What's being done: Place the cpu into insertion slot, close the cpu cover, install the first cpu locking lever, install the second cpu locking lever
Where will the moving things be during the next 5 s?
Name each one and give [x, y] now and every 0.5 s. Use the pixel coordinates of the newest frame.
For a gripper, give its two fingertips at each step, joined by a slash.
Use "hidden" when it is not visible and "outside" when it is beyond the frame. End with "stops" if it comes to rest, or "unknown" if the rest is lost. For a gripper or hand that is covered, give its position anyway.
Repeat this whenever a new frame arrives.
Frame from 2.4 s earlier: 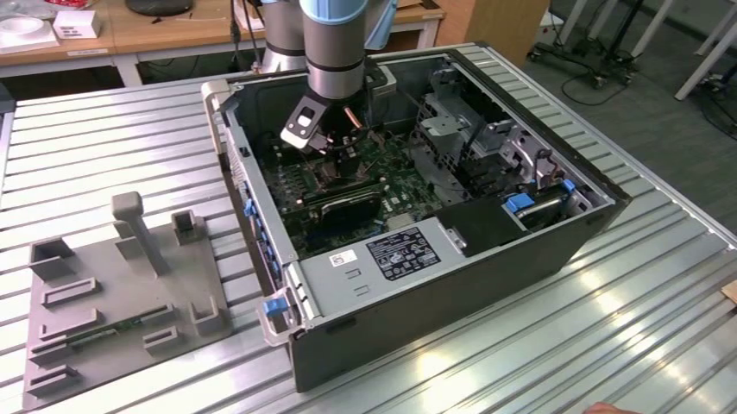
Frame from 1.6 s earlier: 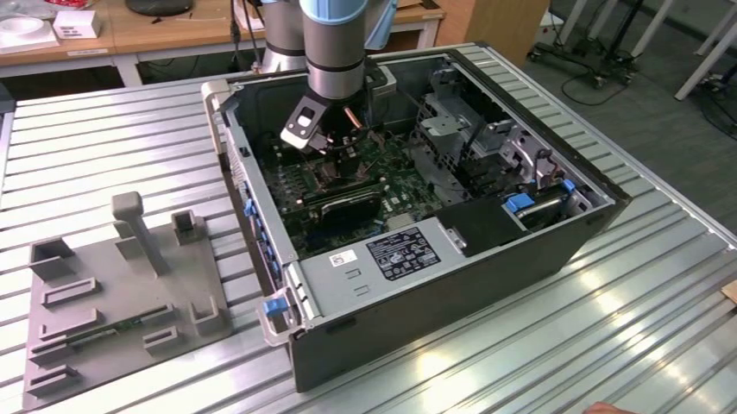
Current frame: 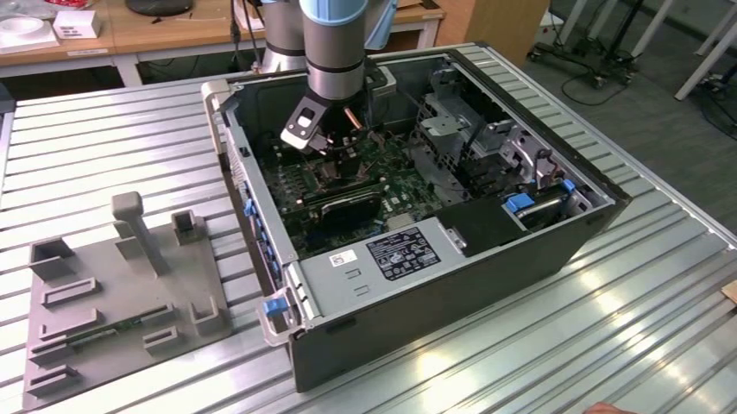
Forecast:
gripper: [345, 186]/[334, 166] [345, 185]/[334, 165] [345, 182]/[334, 162] [345, 178]/[334, 157] [346, 174]/[334, 153] [346, 171]/[334, 150] stops

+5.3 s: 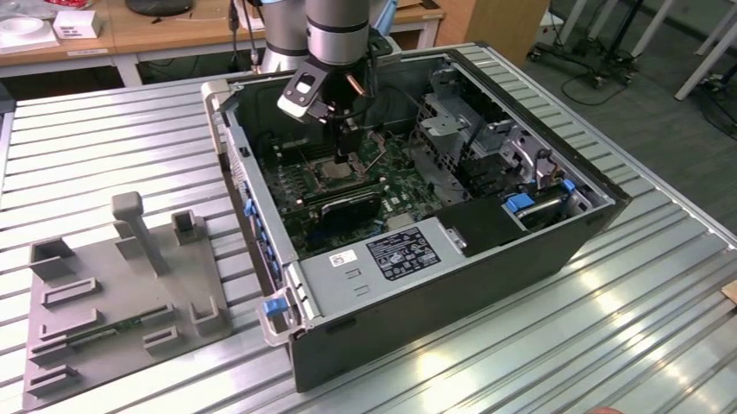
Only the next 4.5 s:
gripper: [344, 167]/[332, 146] [344, 167]/[332, 146] [344, 167]/[332, 146] [344, 167]/[332, 146] [343, 166]/[333, 148] [340, 162]/[336, 154] [338, 159]/[338, 157] stops

